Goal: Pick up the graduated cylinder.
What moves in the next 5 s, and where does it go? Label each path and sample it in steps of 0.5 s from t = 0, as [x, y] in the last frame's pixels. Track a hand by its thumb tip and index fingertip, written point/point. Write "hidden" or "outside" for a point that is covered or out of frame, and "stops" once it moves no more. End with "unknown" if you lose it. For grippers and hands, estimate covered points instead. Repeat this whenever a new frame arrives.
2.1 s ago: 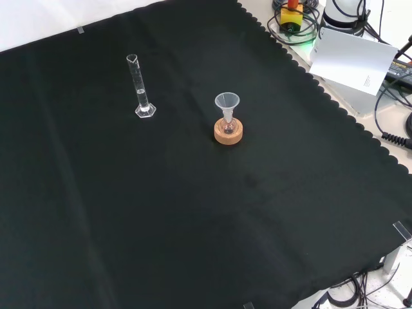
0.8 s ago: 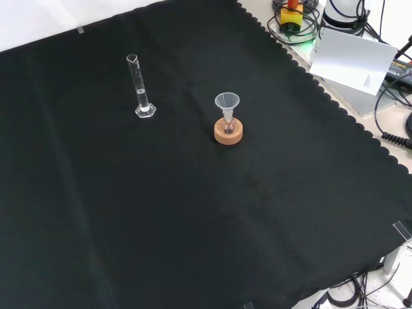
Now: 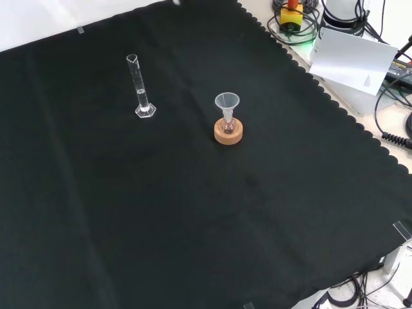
white and black robot hand: outside [153, 16]/[115, 6] [152, 23]/[113, 11] [150, 23]/[111, 9] [150, 30]/[111, 18] [153, 48]/[114, 39] [155, 64]/[116, 58] [153, 73]/[114, 68] [153, 79]/[115, 75] [154, 82]/[118, 81] [154, 85]/[119, 84]

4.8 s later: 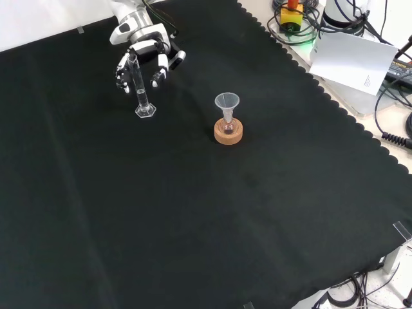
clear glass graduated cylinder: [140, 88] [140, 88] [140, 88] [140, 88] [140, 88] [140, 88] [140, 86] [140, 84] [138, 80] [140, 67] [149, 56]
white and black robot hand: [154, 84]/[120, 84] [153, 87]/[118, 86] [151, 87]/[120, 87] [150, 88]/[122, 88] [149, 90]/[123, 90] [148, 92]/[123, 93] [147, 91]/[126, 93] [146, 90]/[129, 92] [143, 86]/[129, 89] [145, 75]/[131, 77] [153, 65]/[139, 66]

